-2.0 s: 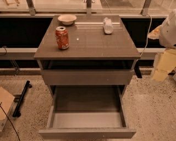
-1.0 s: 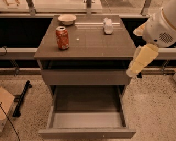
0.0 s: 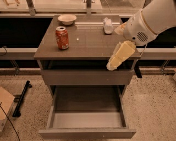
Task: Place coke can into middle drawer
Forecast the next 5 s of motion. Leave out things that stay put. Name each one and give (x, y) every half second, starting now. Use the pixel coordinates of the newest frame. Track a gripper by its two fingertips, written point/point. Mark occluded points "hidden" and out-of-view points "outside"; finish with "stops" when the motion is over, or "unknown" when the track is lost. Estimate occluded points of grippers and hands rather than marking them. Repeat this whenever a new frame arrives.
robot gripper: (110, 67)/(115, 31) (101, 64)/(109, 30) (94, 60)/(103, 29) (87, 58)/(95, 30) (83, 57)/(93, 30) (78, 55)/(90, 30) (71, 52)/(86, 28) (65, 49)/(79, 28) (60, 48)/(74, 27) (57, 44)/(68, 27) (56, 40)/(62, 29)

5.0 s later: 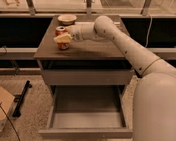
red coke can: (62, 38) (65, 35) (71, 33) (79, 40) (87, 57) (89, 67) (89, 67) (87, 73) (86, 80) (87, 88) (87, 91)
robot gripper: (56, 40)/(62, 29) (59, 35)/(65, 27) (65, 33)/(70, 24) (74, 41)/(79, 31) (81, 57)/(87, 47) (83, 67)/(89, 56) (82, 68)/(89, 57) (81, 74)/(87, 62) (81, 82)/(86, 70) (82, 90)/(87, 78) (82, 94)/(87, 82)

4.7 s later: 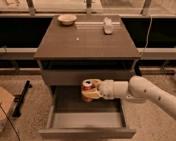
red coke can: (88, 91) (87, 91) (86, 94) (85, 98) (84, 101) (86, 103) (86, 104) (85, 105) (85, 107) (85, 109) (84, 110)
robot gripper: (83, 93)/(87, 81) (82, 94)/(87, 82) (81, 97)/(86, 85) (80, 101)/(85, 88) (80, 103)/(84, 91) (81, 105)/(85, 94) (81, 107)/(85, 96) (81, 108)/(85, 97) (81, 110)/(85, 99) (81, 111)/(85, 101) (80, 113)/(84, 102)

